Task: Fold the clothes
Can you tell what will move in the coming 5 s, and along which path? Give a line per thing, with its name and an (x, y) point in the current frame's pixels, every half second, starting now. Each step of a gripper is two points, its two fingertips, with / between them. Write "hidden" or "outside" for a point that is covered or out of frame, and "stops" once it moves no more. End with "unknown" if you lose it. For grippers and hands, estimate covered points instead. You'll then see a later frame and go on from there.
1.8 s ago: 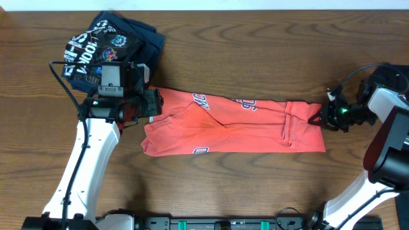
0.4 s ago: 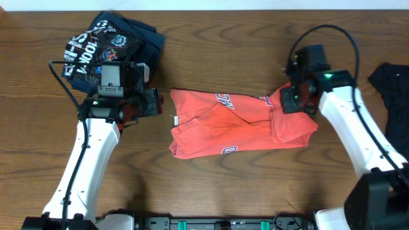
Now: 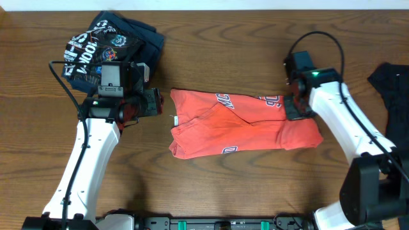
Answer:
red printed T-shirt: (241, 124) (241, 124) (240, 124) (236, 124) (233, 125) (232, 126) (231, 127) (231, 127) (231, 127) (231, 127) (236, 128)
robot's left gripper: (147, 101)/(163, 99) (147, 100)/(163, 98) (147, 100)/(163, 98) (147, 100)/(163, 98) (147, 100)/(163, 98) (147, 99)/(163, 98) (147, 99)/(163, 98) (146, 114)/(166, 112) (156, 126)/(179, 122) (174, 118)/(191, 115) (196, 126)/(202, 126)
robot's right gripper: (304, 112)/(305, 112) (321, 107)/(321, 107) (290, 111)/(291, 111) (254, 111)/(263, 108) (262, 122)/(279, 117) (258, 144)/(258, 144) (249, 125)/(259, 122) (256, 117)/(261, 117) (253, 121)/(263, 121) (262, 128)/(271, 129) (264, 136)/(271, 137)

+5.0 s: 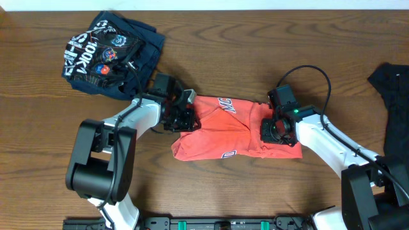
red printed T-shirt: (236, 128) (222, 134) (219, 128) (226, 131) (234, 134) (238, 135) (235, 133) (236, 132) (239, 130) (243, 129) (244, 130)
robot's left gripper: (197, 127)/(201, 127) (177, 131)/(178, 131) (200, 111)/(201, 111) (246, 125)/(250, 127) (250, 131)/(262, 137) (215, 107)/(235, 115) (179, 91)/(200, 95) stops
robot's right gripper: (264, 136)/(271, 137) (273, 129)/(279, 130) (282, 119)/(287, 120) (283, 120)/(289, 121) (283, 120)/(294, 122) (256, 118)/(269, 115) (241, 131)/(253, 122) (257, 115)/(257, 115) (279, 114)/(294, 114) (253, 124)/(263, 119) (247, 128)/(247, 128)

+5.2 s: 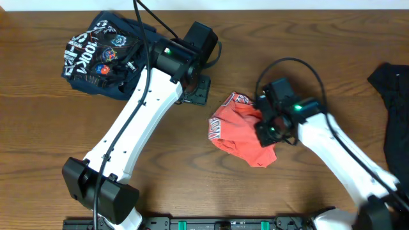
red printed T-shirt: (244, 130) (263, 141) (275, 150) (281, 153) (282, 153) (282, 153) (282, 153) (282, 153) (282, 153) (282, 153) (286, 154)
robot's left gripper: (178, 91)/(199, 96) (178, 90)/(199, 95) (178, 90)/(200, 95) (184, 90)/(205, 95) (200, 93)/(220, 97) (209, 107)/(228, 112) (213, 110)/(233, 116) (212, 110)/(234, 116) (209, 108)/(233, 116) (195, 102)/(219, 107) (195, 102)/(220, 107)
robot's right gripper: (262, 135)/(262, 135) (288, 147)/(288, 147) (298, 158)/(301, 159) (307, 156)/(314, 159) (296, 119)/(309, 124) (304, 114)/(305, 115) (303, 117)/(319, 122) (318, 130)/(318, 130) (306, 119)/(316, 123) (283, 137)/(295, 138) (300, 152)/(300, 152)

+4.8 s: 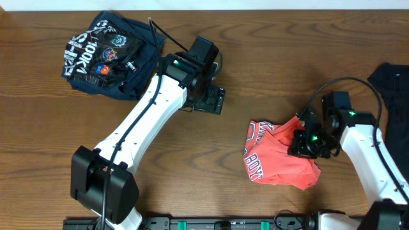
red printed T-shirt: (282, 153) (293, 154) (299, 157) (299, 157) (299, 157) (299, 157) (299, 157) (299, 157) (274, 136) (254, 120) (255, 120)
robot's left gripper: (194, 102)/(219, 107) (195, 102)/(220, 107) (195, 102)/(220, 107) (195, 101)/(220, 106) (194, 102)/(220, 107) (210, 112)/(234, 117) (271, 149)/(277, 154) (284, 162)/(287, 167) (250, 120)/(254, 124) (224, 97)/(239, 110) (223, 121)/(237, 130)
robot's right gripper: (289, 152)/(289, 152) (326, 160)/(326, 160) (333, 149)/(347, 160) (300, 121)/(315, 128) (292, 109)/(292, 109) (306, 135)/(308, 136) (325, 128)/(325, 128) (322, 128)/(322, 128) (322, 126)/(322, 126) (288, 125)/(295, 126) (276, 123)/(277, 123)

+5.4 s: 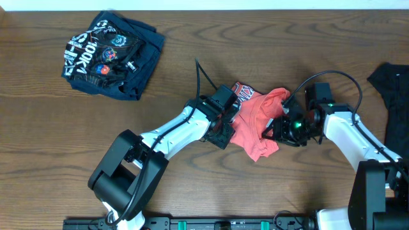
red printed T-shirt: (257, 119) (260, 123) (260, 123) (260, 123) (269, 127) (270, 128) (272, 128) (276, 128) (277, 128) (281, 126) (286, 119)
robot's left gripper: (215, 133)/(228, 141) (214, 131)/(227, 138) (205, 123)/(221, 131) (226, 111)/(242, 119) (230, 123)/(244, 131) (221, 130)/(236, 138) (225, 113)/(242, 124) (229, 105)/(245, 116) (246, 125)/(249, 126) (252, 148)/(257, 151) (231, 125)/(249, 136)
robot's right gripper: (262, 135)/(271, 138) (275, 142)/(276, 142) (286, 122)/(294, 125) (292, 106)/(294, 106) (310, 130)/(310, 130) (305, 111)/(307, 112) (282, 132)/(282, 132) (295, 127)/(295, 127) (295, 135)/(295, 135) (291, 155)/(291, 155) (314, 113)/(315, 114)

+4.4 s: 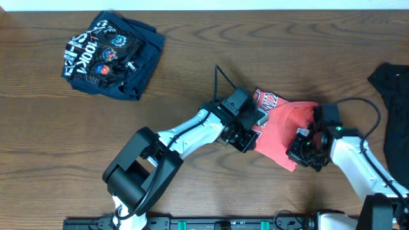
red printed T-shirt: (281, 127) (285, 120) (290, 113) (294, 107) (298, 106) (300, 106) (300, 106) (300, 107) (291, 107) (286, 119) (283, 123)
robot's left gripper: (255, 147)/(256, 148) (231, 130)/(248, 140) (234, 114)/(252, 126) (234, 113)/(252, 125) (247, 100)/(263, 112) (260, 96)/(271, 104) (265, 107)/(278, 116) (253, 109)/(269, 119) (249, 108)/(267, 118) (253, 113)/(261, 118) (246, 128)/(247, 129)
robot's right gripper: (290, 157)/(290, 157) (320, 122)/(320, 122) (287, 130)/(289, 132) (319, 124)/(319, 124) (301, 116)/(304, 117) (295, 131)/(295, 131) (299, 137)/(300, 138) (308, 109)/(312, 111) (290, 118)/(292, 119) (287, 131)/(288, 132) (292, 134)/(296, 136)

